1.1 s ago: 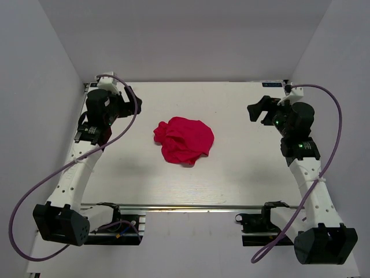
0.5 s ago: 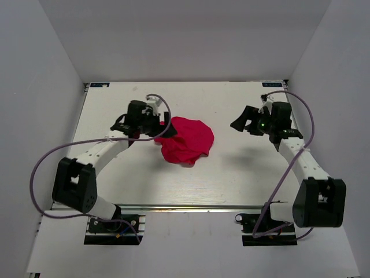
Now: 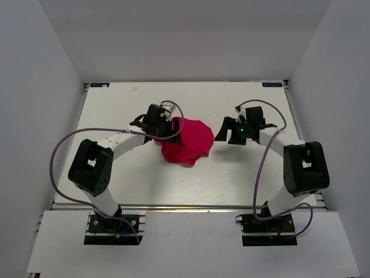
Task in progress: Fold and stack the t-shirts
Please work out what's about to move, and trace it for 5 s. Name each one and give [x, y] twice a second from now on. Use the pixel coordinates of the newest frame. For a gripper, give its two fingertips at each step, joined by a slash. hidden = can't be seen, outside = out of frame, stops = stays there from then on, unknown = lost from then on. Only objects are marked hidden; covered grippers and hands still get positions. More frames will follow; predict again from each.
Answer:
red t-shirt: [184, 140] [184, 140] [183, 136] [181, 120] [179, 97] [189, 129] [187, 147] [186, 147] [185, 143] [188, 115] [200, 62]
robot's left gripper: [170, 139]/[181, 140] [177, 133]/[177, 133] [177, 122]/[177, 122] [177, 64]/[177, 64] [181, 2]/[181, 2] [167, 80]/[167, 80] [134, 133]/[134, 133] [136, 133]/[136, 133] [138, 131]/[138, 131] [132, 72]/[132, 72] [99, 25]/[99, 25]
robot's right gripper: [215, 139]/[228, 142] [205, 148]/[219, 148] [204, 144]/[204, 144] [215, 82]/[215, 82] [224, 88]/[224, 88] [221, 105]/[221, 105] [210, 127]/[217, 125] [205, 156]/[218, 155] [206, 151]/[206, 151] [221, 80]/[221, 80] [264, 26]/[264, 26]

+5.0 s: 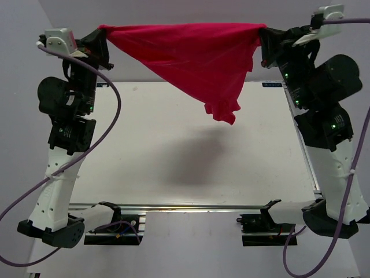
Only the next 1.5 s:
red t-shirt: [200, 59] [201, 88] [187, 146] [186, 147]
robot's left gripper: [101, 26]/[101, 26] [88, 30]/[88, 30] [145, 95]/[145, 95] [143, 100]/[160, 97]
robot's right gripper: [263, 27]/[263, 27] [274, 35]/[274, 35] [213, 108]/[213, 108] [208, 105]/[225, 105]

